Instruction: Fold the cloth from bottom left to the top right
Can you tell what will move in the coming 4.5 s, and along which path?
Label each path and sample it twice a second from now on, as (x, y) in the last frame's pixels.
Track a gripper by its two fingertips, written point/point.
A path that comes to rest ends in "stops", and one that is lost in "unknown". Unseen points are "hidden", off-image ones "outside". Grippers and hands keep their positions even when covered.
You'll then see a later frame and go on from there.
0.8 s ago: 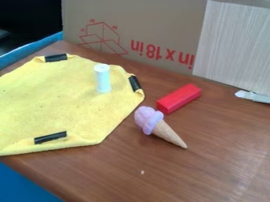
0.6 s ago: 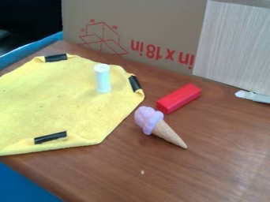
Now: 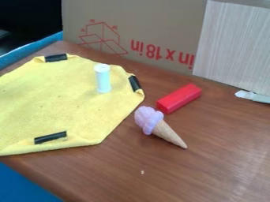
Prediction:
yellow cloth with black tape: (56, 103) (56, 103) (56, 103) (56, 103) (56, 104) (61, 104) (75, 104) (81, 101) (88, 98) (94, 95)
black robot gripper: outside outside outside outside outside (0, 75)/(10, 71) (36, 53)/(45, 49) (60, 56)/(71, 53) (83, 59)/(98, 57) (107, 63)/(124, 61)

